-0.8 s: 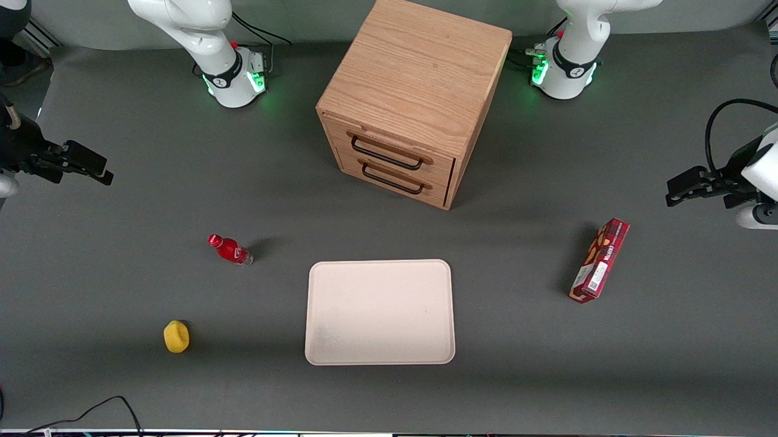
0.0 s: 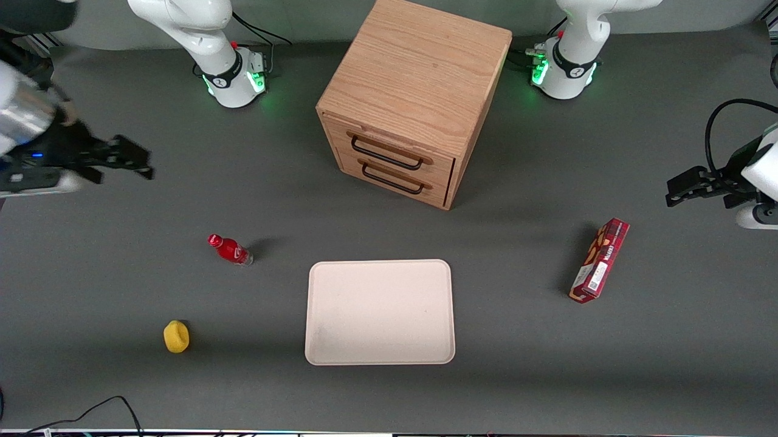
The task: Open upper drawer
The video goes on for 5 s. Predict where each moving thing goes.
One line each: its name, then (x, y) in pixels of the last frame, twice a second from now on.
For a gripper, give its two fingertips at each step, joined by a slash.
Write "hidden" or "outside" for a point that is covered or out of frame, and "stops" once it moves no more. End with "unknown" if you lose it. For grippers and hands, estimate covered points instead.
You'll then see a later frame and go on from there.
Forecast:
upper wooden drawer with black handle: (407, 106) (407, 106) (407, 106) (407, 106) (407, 106) (407, 106) (406, 107) (402, 117) (393, 137) (384, 157) (376, 178)
left gripper: (152, 175)/(148, 157) (297, 143)/(283, 125) (346, 139)/(330, 123) (367, 143)/(350, 131) (388, 147)/(370, 138) (395, 149)/(377, 142) (394, 155)/(380, 148) (387, 166)/(374, 160) (373, 187)/(360, 181) (359, 208)/(345, 202) (345, 229)/(330, 223)

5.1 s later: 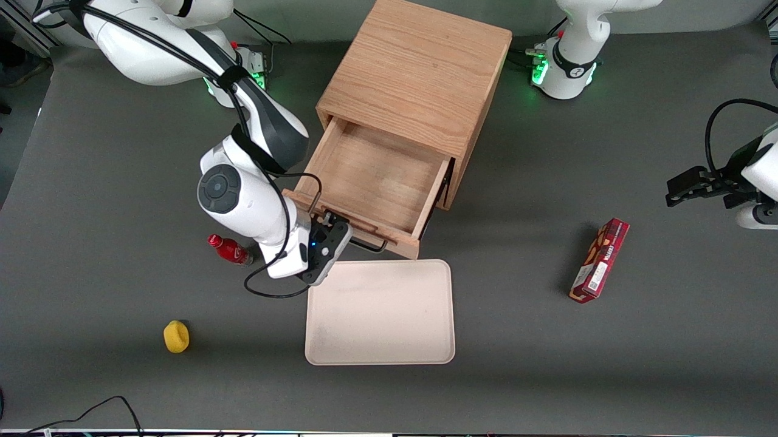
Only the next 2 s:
upper wooden drawer with black handle: (374, 181) (371, 188) (368, 195) stops
left gripper: (343, 232)/(328, 226) (338, 237)/(323, 230) (333, 243)/(319, 234) (304, 228)/(285, 211) (169, 192)/(158, 172)

